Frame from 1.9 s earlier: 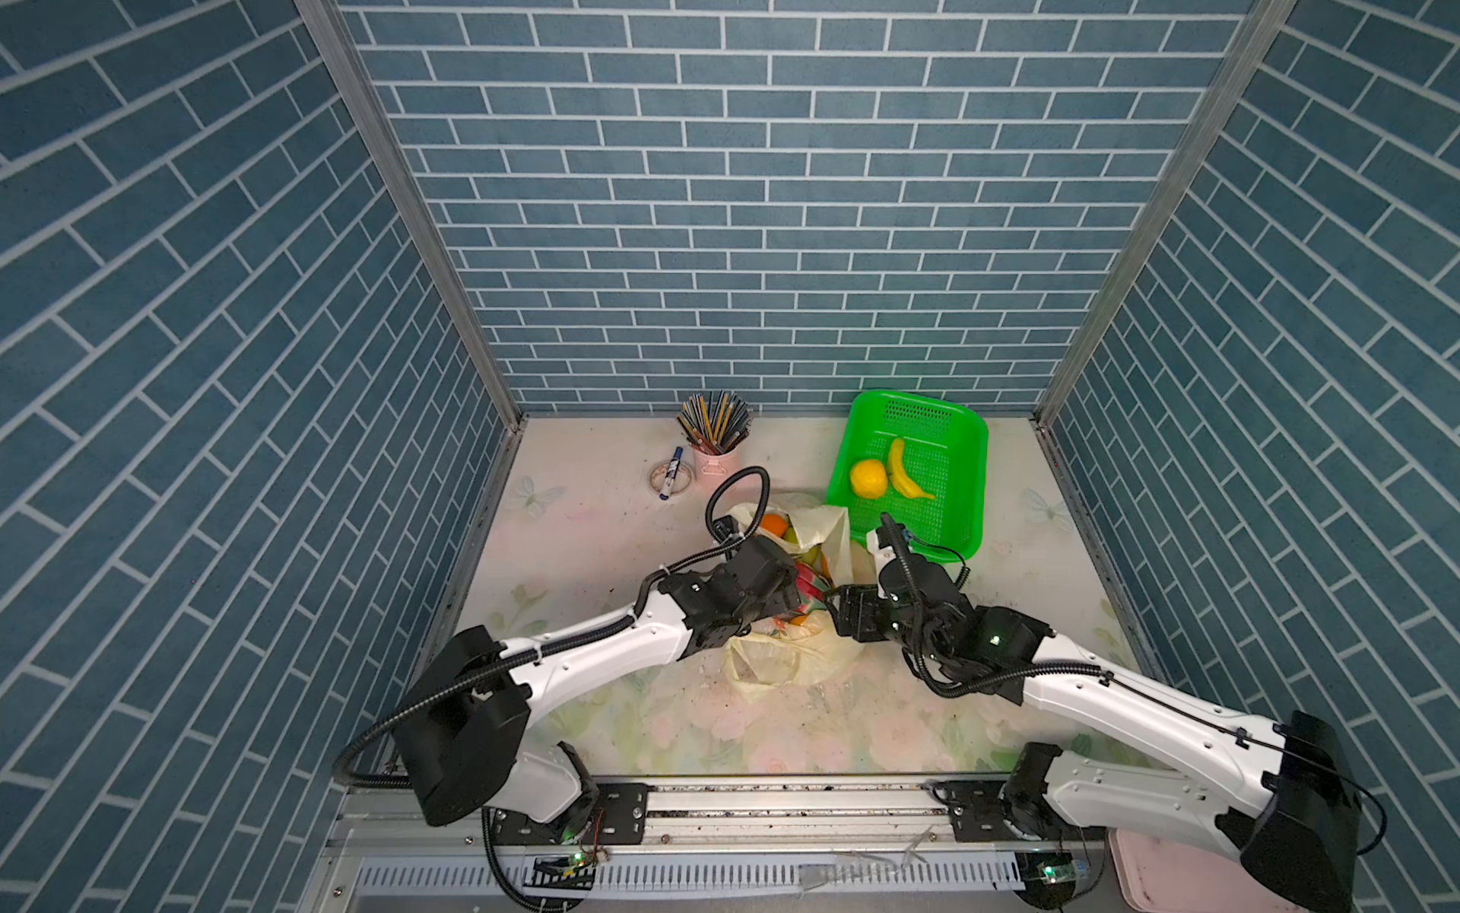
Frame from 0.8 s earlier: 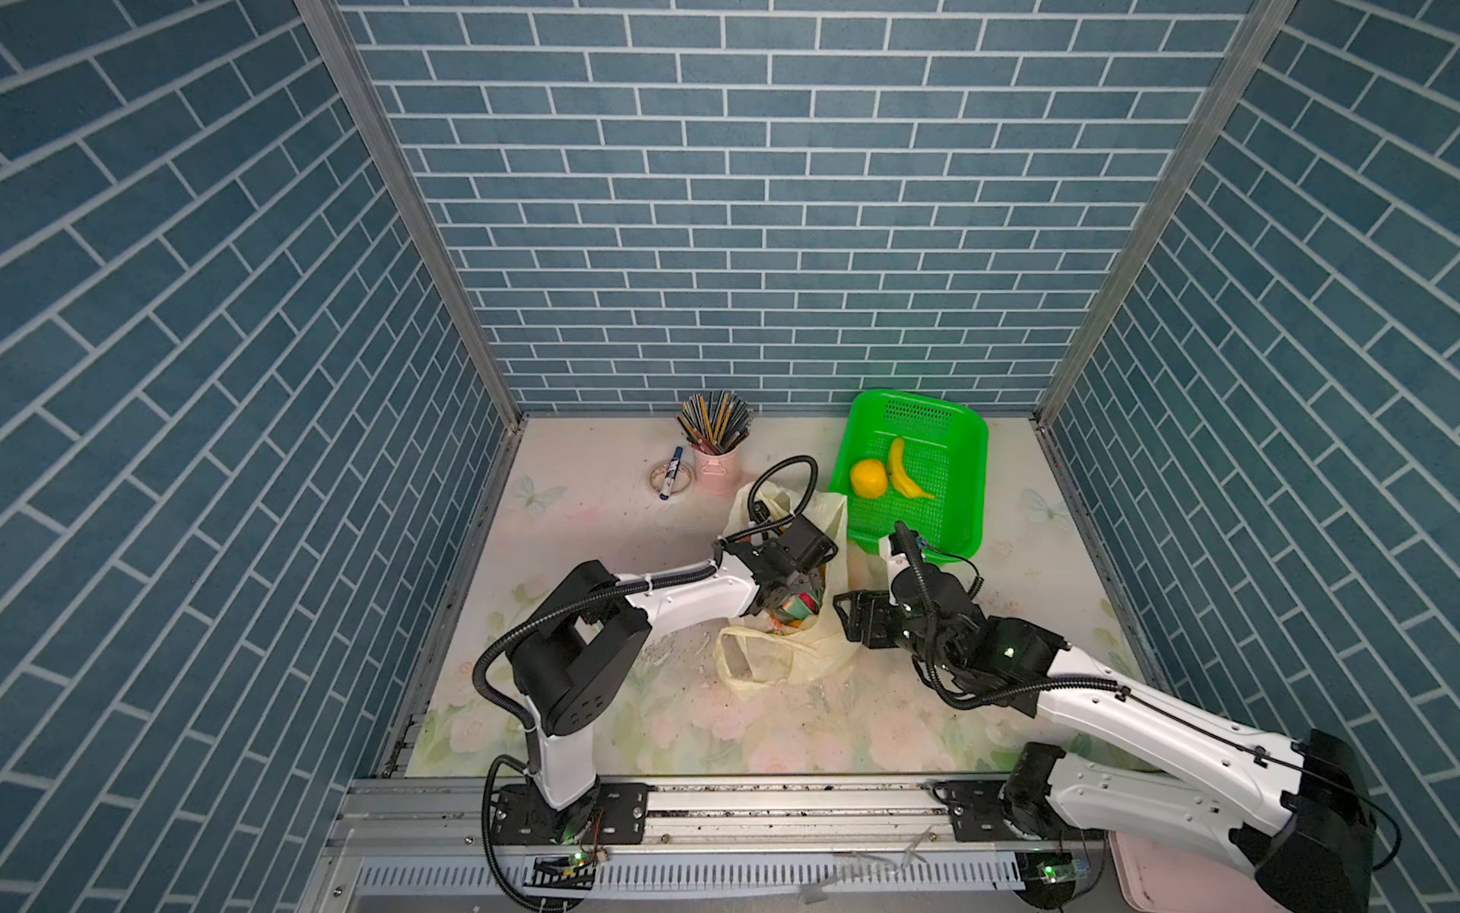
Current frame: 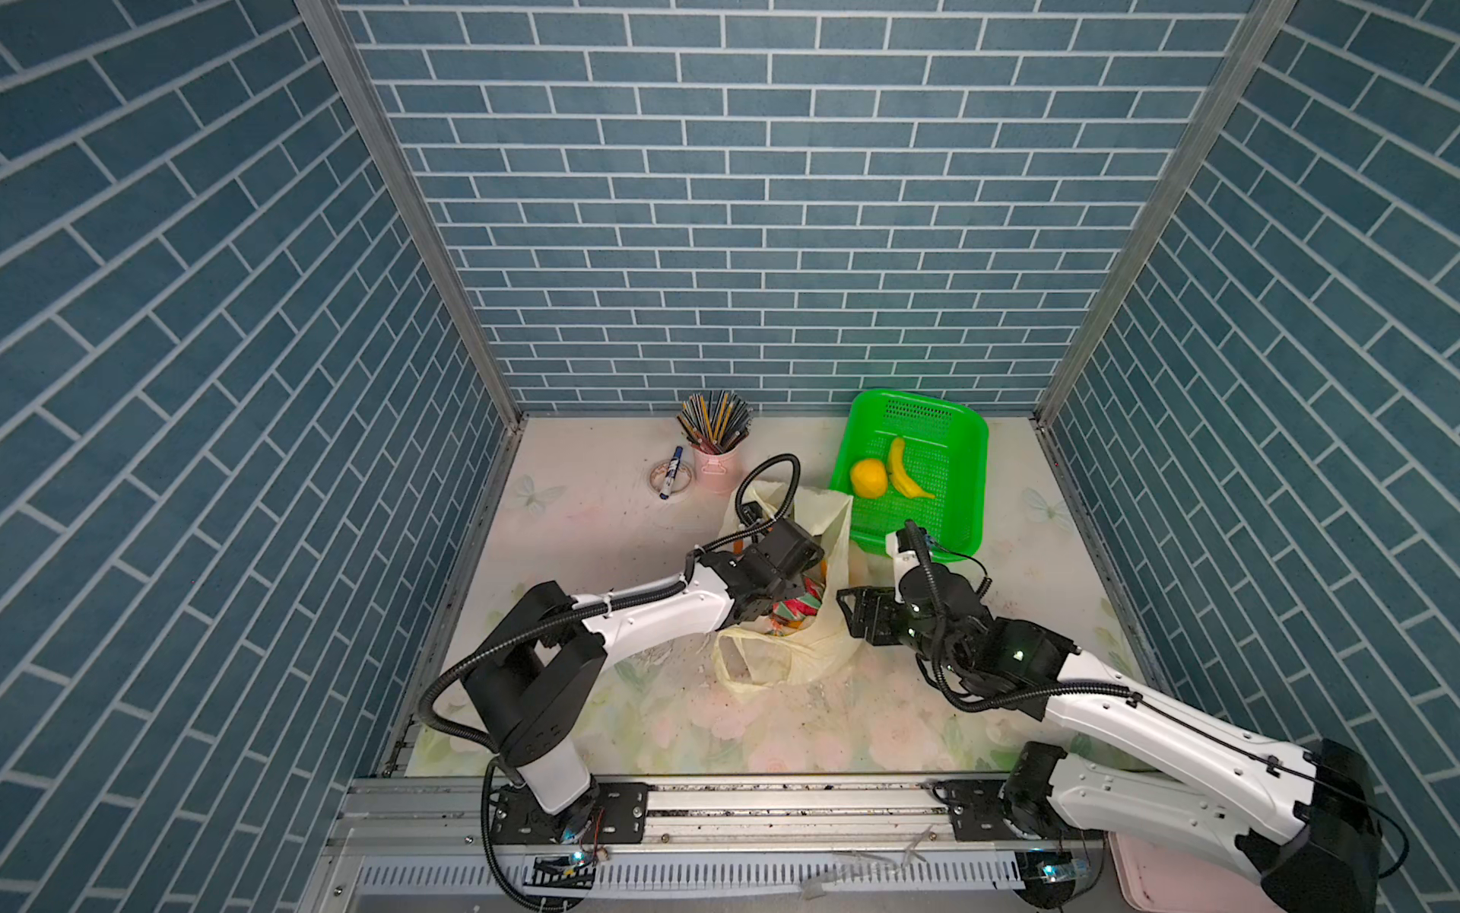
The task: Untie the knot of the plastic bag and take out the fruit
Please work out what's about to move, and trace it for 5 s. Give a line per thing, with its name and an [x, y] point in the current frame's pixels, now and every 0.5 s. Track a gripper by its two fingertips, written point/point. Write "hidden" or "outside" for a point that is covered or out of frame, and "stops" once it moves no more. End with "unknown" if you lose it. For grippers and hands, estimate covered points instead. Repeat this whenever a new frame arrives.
robot's left gripper: [763, 576]/[793, 568] [748, 538]/[796, 532] [739, 530]/[785, 532] [743, 536]/[773, 538] [745, 529]/[775, 529] [760, 534]/[786, 540] [777, 509]/[804, 520] [768, 642]/[792, 655] [777, 541]/[810, 551] [757, 531]/[795, 541] [747, 533]/[781, 542]
robot's right gripper: [839, 594]/[880, 595] [838, 594]/[879, 594] [838, 593]/[880, 594] [838, 592]/[879, 593] [825, 553]/[871, 558] [823, 522]/[865, 529] [833, 513]/[868, 518] [815, 664]/[847, 657] [815, 656]/[850, 649] [816, 633]/[852, 628] [814, 631]/[851, 627]

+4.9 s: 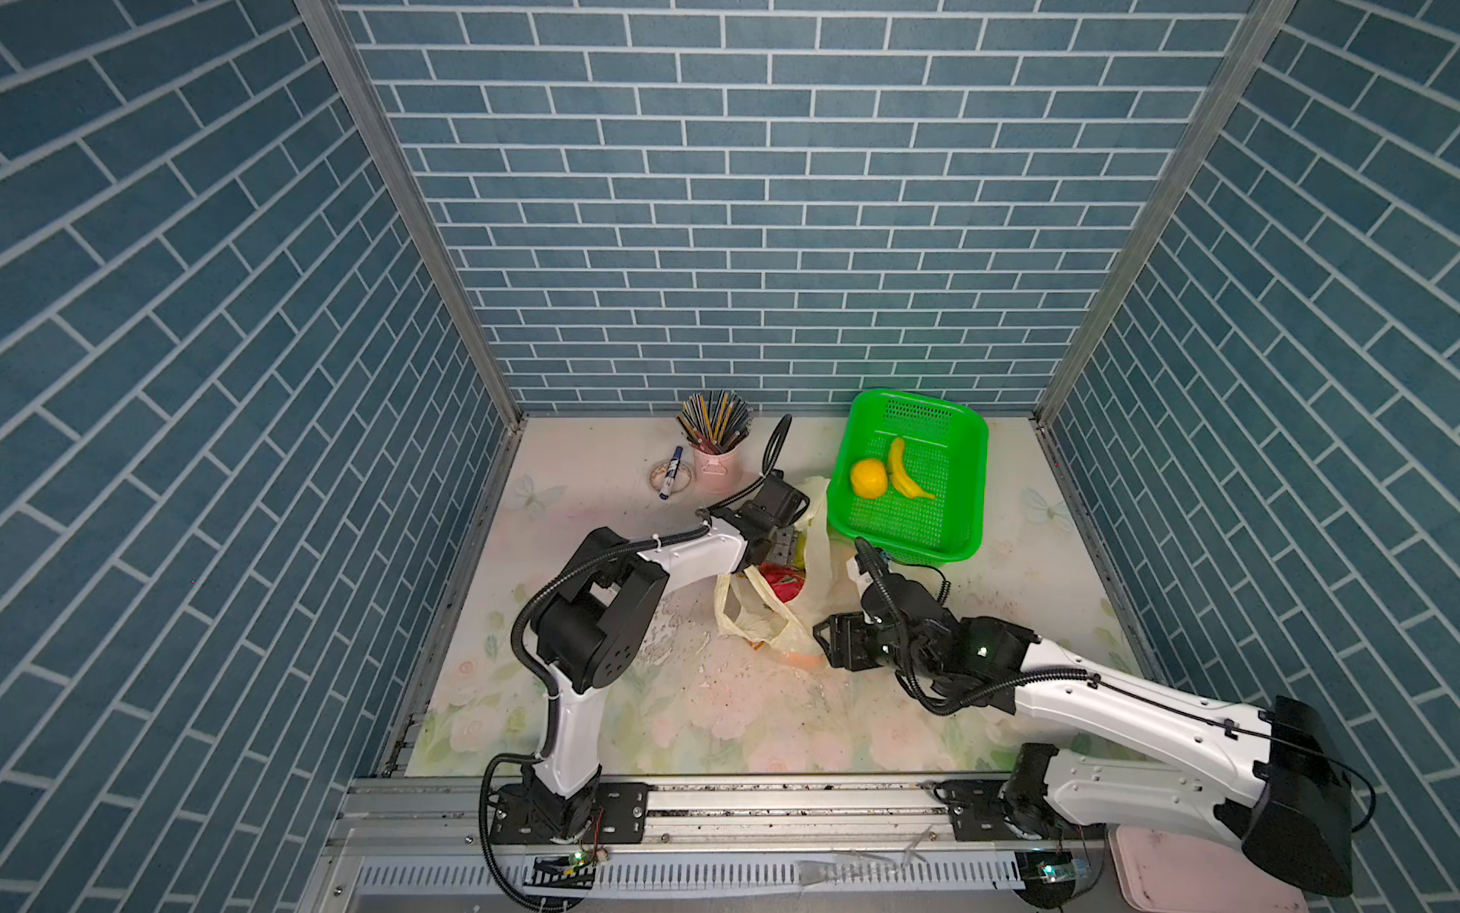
pale yellow plastic bag: [785, 577] [783, 577] [793, 577] [803, 579] [814, 582] [818, 584] [819, 583] [819, 582] [813, 578] [799, 574] [796, 575]
large orange: hidden hidden [771, 543] [778, 558] [789, 558] [786, 557] [782, 560] [779, 561] [787, 567] [827, 561] [872, 534]
red dragon fruit: [778, 582] [778, 584] [787, 595] [797, 602] [808, 601] [810, 602] [809, 603] [809, 604] [808, 609] [797, 611] [792, 609]
robot's left gripper: [746, 531]/[783, 539] [756, 536]/[779, 542] [758, 544]/[781, 550] [775, 556]/[795, 569] [789, 555]/[806, 572] [795, 555]/[811, 574] [787, 558]/[803, 577] [784, 559]/[801, 579] [747, 533]/[786, 565] [717, 515]/[761, 522] [689, 522]/[734, 528]
robot's right gripper: [814, 631]/[851, 627] [817, 627]/[854, 623] [839, 582]/[875, 585] [809, 533]/[838, 539] [810, 564]/[838, 573] [795, 552]/[814, 567] [782, 554]/[796, 567] [776, 556]/[788, 567] [781, 555]/[793, 564] [817, 566]/[830, 571] [885, 488]/[908, 496]

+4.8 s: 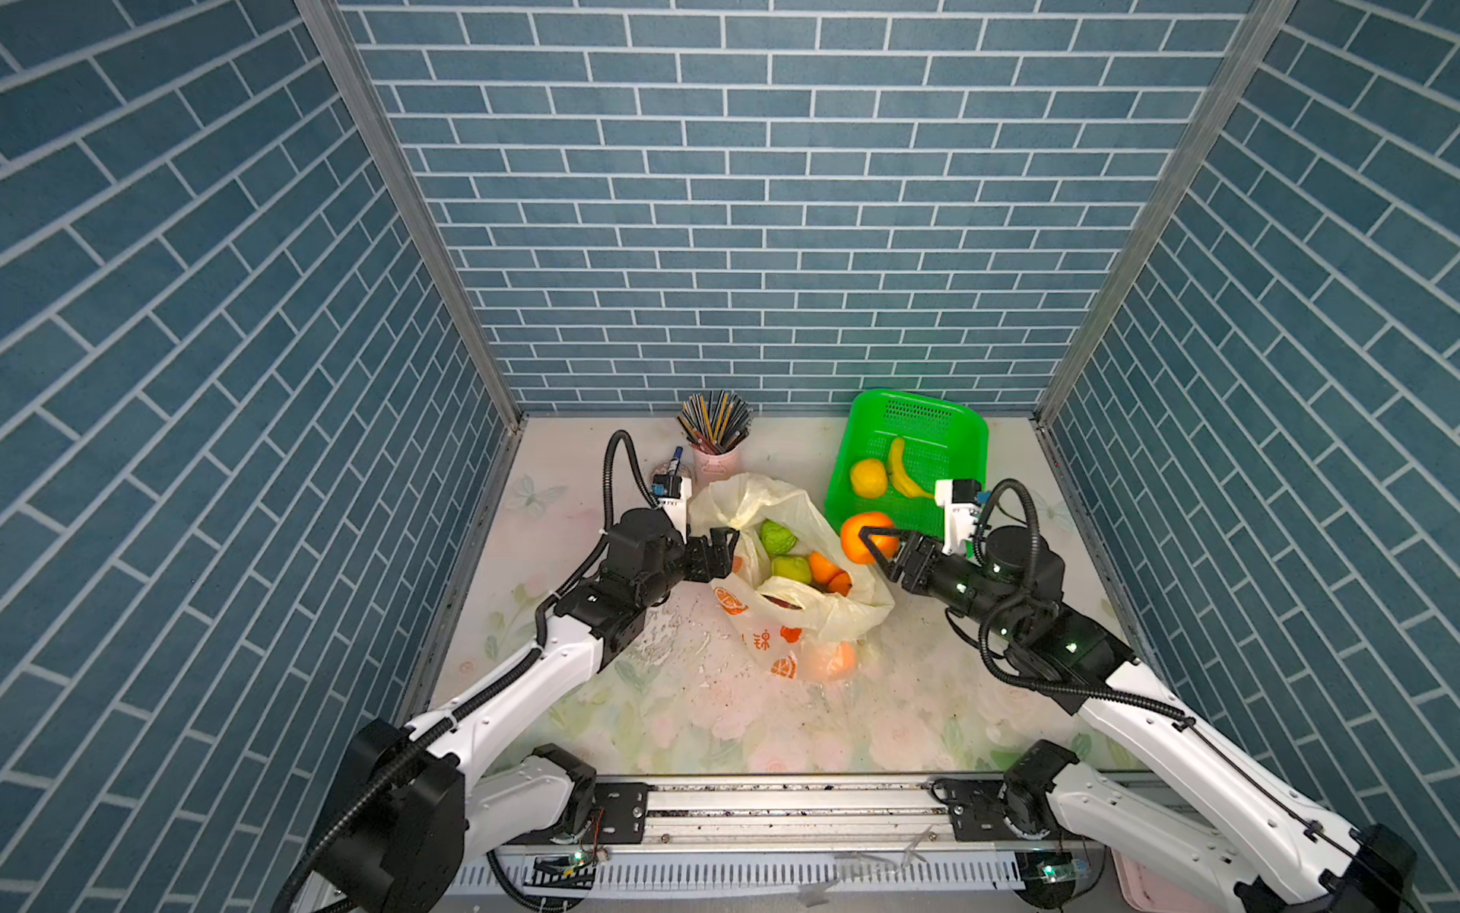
pale yellow plastic bag: [794, 575] [799, 574] [805, 573] [805, 573] [804, 576] [793, 590] [788, 599] [789, 600] [789, 599] [799, 599] [807, 604]
large orange: [867, 539] [880, 527] [893, 514] stops
robot's left gripper: [692, 527]/[738, 530] [683, 512]/[728, 521] [737, 549]/[771, 559] [759, 559]/[790, 572] [769, 543]/[798, 555] [765, 544]/[795, 551] [772, 558]/[801, 566] [763, 560]/[808, 573] [782, 557]/[808, 564] stops
robot's right gripper: [863, 532]/[881, 537] [896, 473]/[921, 483] [887, 503]/[910, 512] [881, 502]/[918, 517] [843, 526]/[879, 531] [803, 657]/[838, 650] [805, 672]/[839, 663] [808, 668]/[842, 659] [807, 667]/[842, 658] [807, 621]/[852, 618] [820, 569]/[862, 576]

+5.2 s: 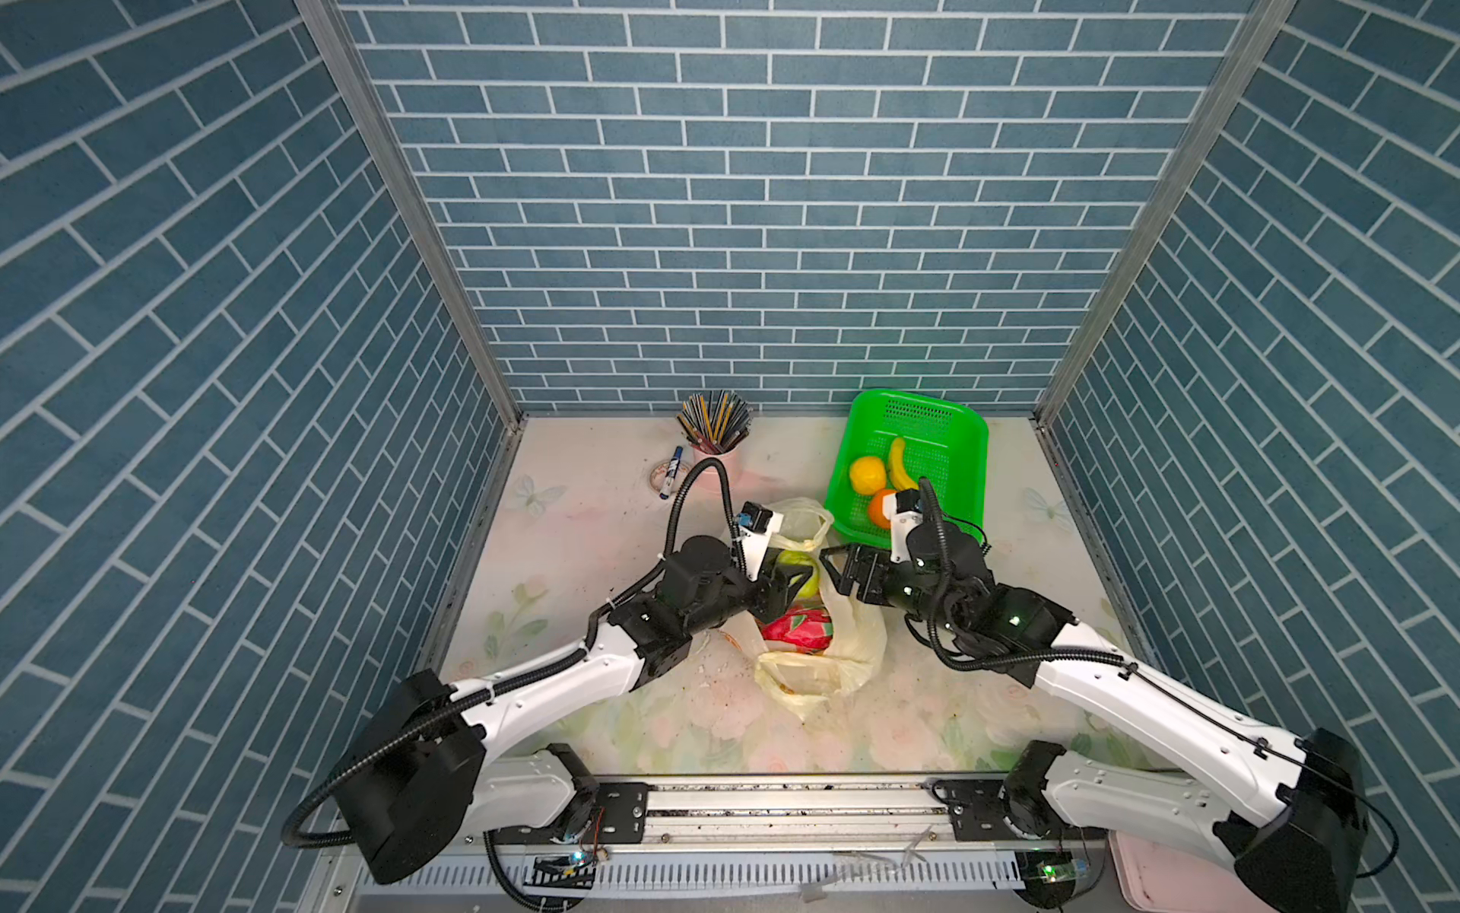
yellow-green pear: [796, 575] [817, 572] [837, 568] [839, 571] [894, 507] [910, 517] [925, 527] hidden hidden [924, 534] [924, 534]
robot's left gripper: [788, 556]/[811, 571] [807, 535]/[826, 560] [834, 550]/[849, 585] [829, 538]/[856, 595] [796, 512]/[837, 563] [780, 521]/[823, 567] [772, 535]/[817, 573] [781, 557]/[823, 581] [767, 563]/[802, 573] stops
robot's right gripper: [823, 553]/[862, 561] [835, 551]/[863, 556] [825, 561]/[839, 562] [832, 556]/[842, 559] [886, 492]/[902, 499] [902, 467]/[927, 476] [915, 515]/[940, 520] [905, 518]/[946, 525] [858, 506]/[900, 500] [807, 595]/[850, 577] [832, 561]/[835, 560]

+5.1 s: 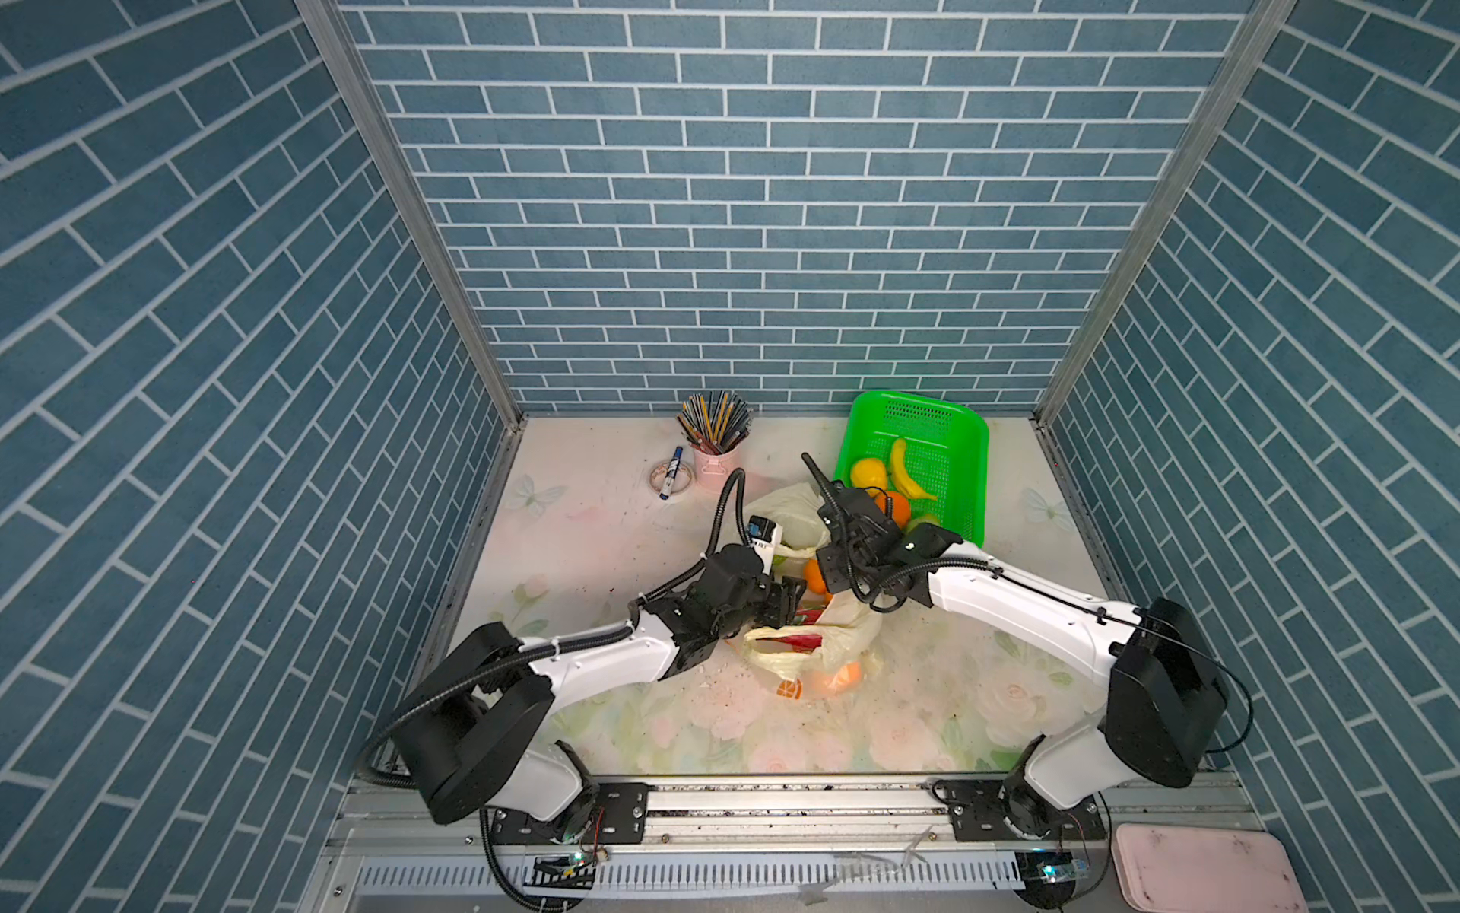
small orange: [817, 575] hidden hidden hidden [797, 574] [785, 562] [780, 559] [784, 559] [812, 559] [833, 571] [841, 556]
robot's left gripper: [775, 574]/[805, 584] [785, 558]/[828, 576] [805, 548]/[839, 564] [803, 550]/[830, 563] [800, 541]/[827, 554] [786, 536]/[812, 553] [780, 527]/[804, 553] [789, 525]/[811, 560] [833, 529]/[849, 570] [855, 548]/[866, 591] [850, 529]/[872, 599]
robot's right gripper: [831, 559]/[835, 557] [819, 546]/[823, 544] [810, 547]/[813, 546] [816, 542]/[819, 541] [826, 542]/[829, 542] [823, 554]/[828, 553] [818, 578]/[835, 575] [856, 563]/[895, 559] [836, 567]/[859, 559] [807, 575]/[823, 568] [821, 555]/[835, 554]

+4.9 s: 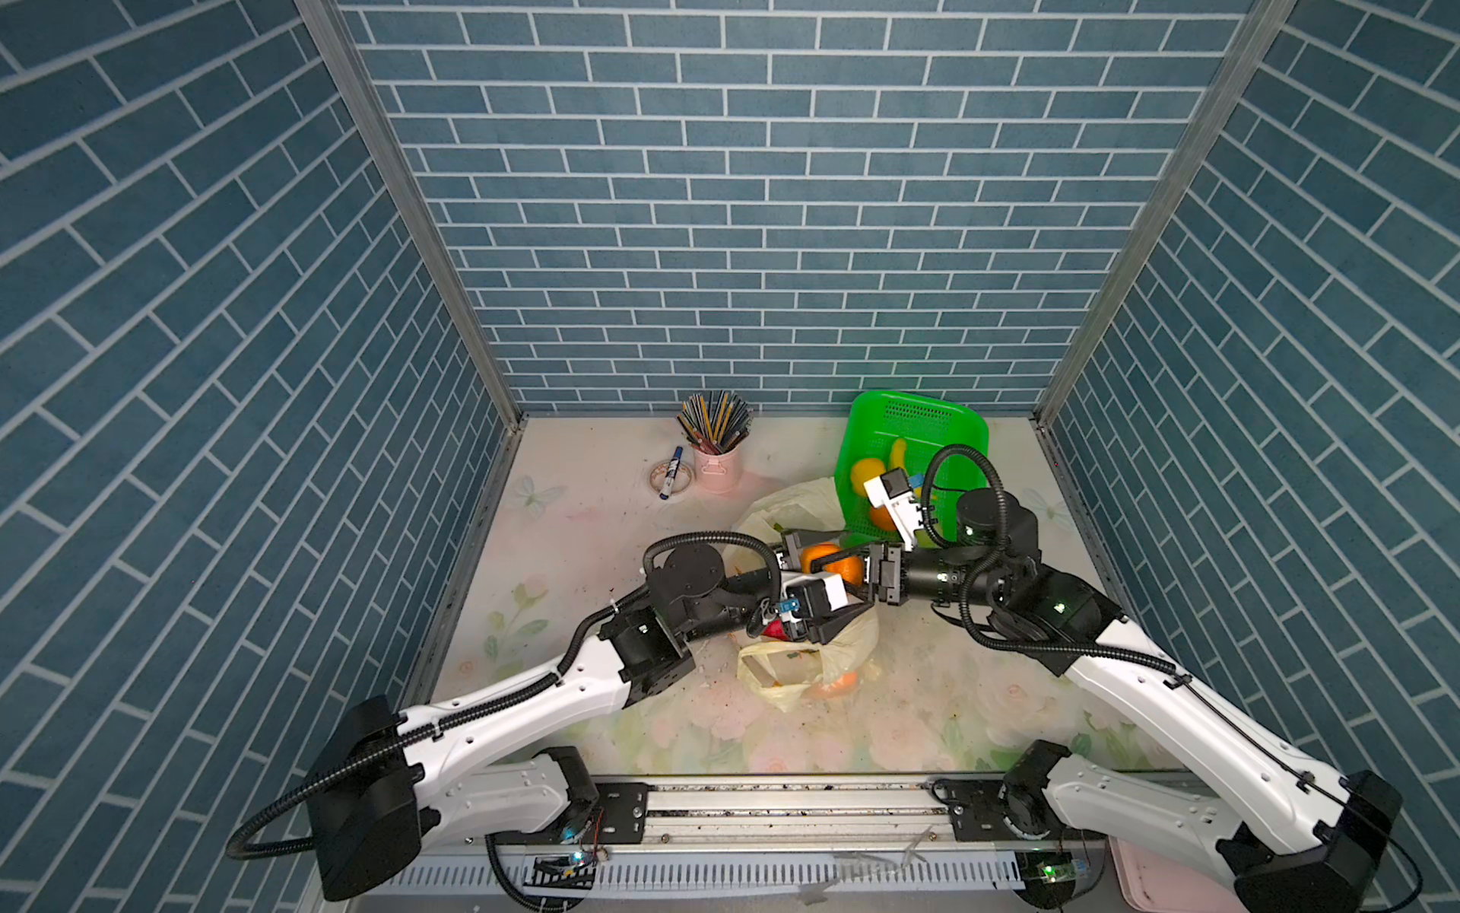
pale yellow plastic bag: [805, 596] [805, 596] [805, 596] [805, 596] [805, 596] [805, 596] [804, 607] [803, 621] [801, 636] [808, 632] [810, 628]
small orange: [833, 566] [874, 514] [906, 486] [875, 505] [860, 520] stops
robot's left gripper: [854, 536]/[871, 601] [794, 499]/[837, 560] [759, 537]/[801, 590] [745, 551]/[788, 596] [749, 558]/[790, 603] [763, 566]/[803, 610] [780, 564]/[816, 592] [770, 654]/[799, 673] [774, 667]/[810, 697] [793, 597]/[828, 632] [796, 603]/[828, 642]
robot's right gripper: [814, 565]/[827, 562] [862, 505]/[878, 509] [892, 476]/[915, 489] [856, 496]/[879, 508] [842, 518]/[867, 529] [849, 492]/[885, 507] [835, 543]/[873, 550] [840, 667]/[892, 662] [865, 672]/[911, 664] [864, 662]/[909, 657] [862, 656]/[907, 651]

